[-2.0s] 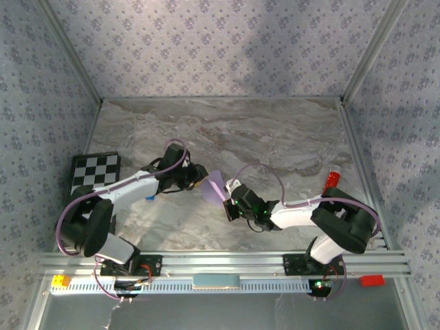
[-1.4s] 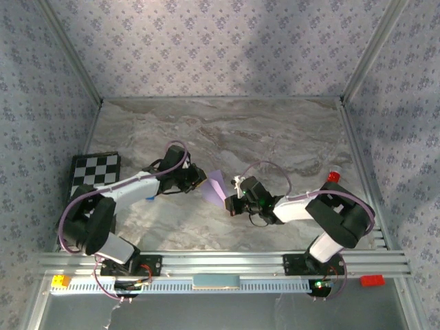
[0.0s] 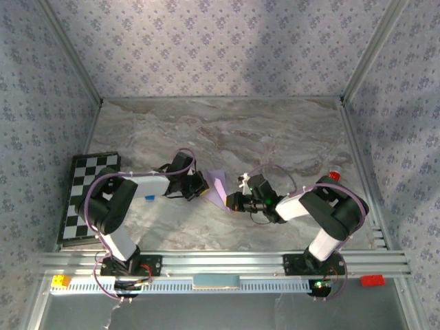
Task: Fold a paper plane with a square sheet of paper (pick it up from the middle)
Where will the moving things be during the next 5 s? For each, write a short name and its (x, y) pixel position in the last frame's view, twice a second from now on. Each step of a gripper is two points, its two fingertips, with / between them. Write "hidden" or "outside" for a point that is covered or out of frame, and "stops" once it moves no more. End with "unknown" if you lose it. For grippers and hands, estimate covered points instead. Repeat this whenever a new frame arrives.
robot's left gripper: (208, 190)/(208, 190) (206, 191)/(206, 191) (204, 192)/(205, 192) (214, 184)/(214, 184) (218, 186)/(218, 186) stops

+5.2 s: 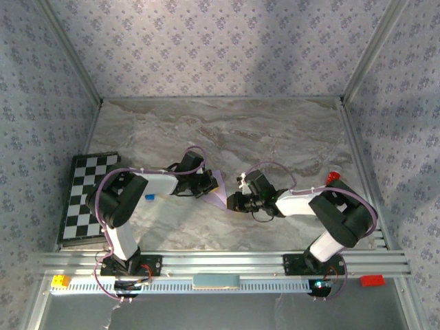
robot's right gripper: (227, 205)/(229, 205) (228, 207)/(230, 207) (231, 209)/(231, 209) (232, 211)/(232, 211) (232, 212)/(233, 212) (233, 213)/(234, 213) (226, 200)/(227, 200) (224, 206)/(224, 206) (226, 209)/(226, 209) (233, 216)/(233, 216) (220, 198)/(220, 198)

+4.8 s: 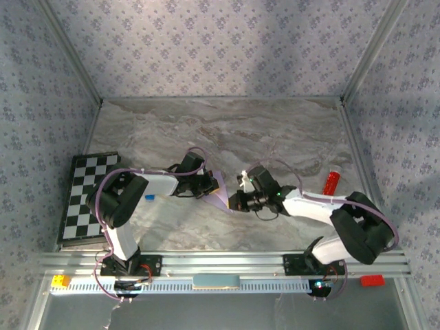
robot's left gripper: (218, 188)/(218, 188) (218, 188)/(218, 188) (218, 188)/(218, 188) (218, 187)/(219, 186) (219, 192)/(219, 192) (219, 192)/(219, 192) (218, 191)/(218, 191) (221, 188)/(221, 188) (213, 184)/(213, 184) (204, 175)/(204, 175) (198, 167)/(198, 167)
robot's right gripper: (228, 206)/(228, 206) (222, 202)/(222, 202) (224, 205)/(224, 205) (224, 205)/(224, 205) (224, 205)/(225, 205) (221, 197)/(221, 197) stops

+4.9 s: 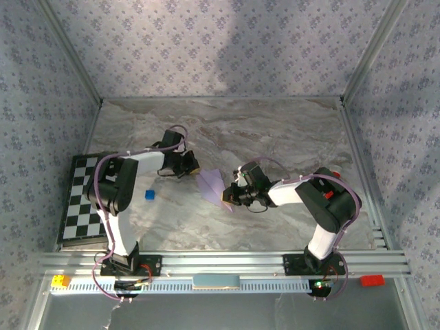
robot's left gripper: (198, 169)/(198, 169) (215, 173)/(215, 173) (212, 182)/(212, 182) (212, 182)/(212, 182) (211, 182)/(211, 182) (211, 182)/(211, 182) (211, 181)/(211, 181) (218, 177)/(218, 177) (218, 188)/(218, 188) (205, 177)/(205, 177) (205, 167)/(205, 167)
robot's right gripper: (222, 199)/(222, 200) (222, 199)/(222, 200) (220, 196)/(220, 196) (214, 192)/(215, 192) (225, 204)/(226, 204) (234, 210)/(234, 210) (224, 199)/(224, 200) stops

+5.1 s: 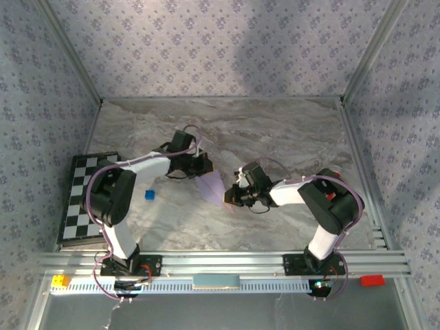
robot's left gripper: (213, 170)/(213, 170) (216, 185)/(216, 185) stops
robot's right gripper: (224, 201)/(224, 201) (225, 199)/(225, 199) (219, 196)/(219, 196) (234, 209)/(239, 210) (235, 209)/(240, 211) (233, 207)/(237, 209) (230, 201)/(234, 203) (232, 202)/(237, 205) (231, 205)/(235, 208) (229, 204)/(233, 207) (227, 203)/(231, 205)

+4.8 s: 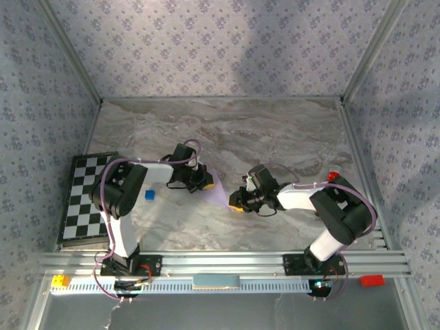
purple folded paper: (214, 189) (214, 189) (221, 184) (243, 172) (256, 168) (239, 181) (236, 184) (235, 189) (234, 194) stops
robot's left gripper: (214, 185)/(214, 185) (214, 185)/(214, 185) (212, 183)/(216, 180) (202, 167)/(208, 163) (177, 173)/(185, 168) (164, 175)/(172, 169) (173, 177)/(178, 173) (192, 180)/(194, 179) (219, 178)/(219, 178) (226, 186)/(226, 186) (226, 187)/(226, 187)
robot's right gripper: (228, 204)/(232, 206) (227, 203)/(229, 204) (230, 201)/(230, 201) (259, 185)/(259, 185) (273, 189)/(273, 189) (236, 207)/(239, 204) (239, 196)/(243, 196) (235, 202)/(236, 202) (229, 204)/(230, 205) (227, 203)/(229, 205) (243, 188)/(248, 192)

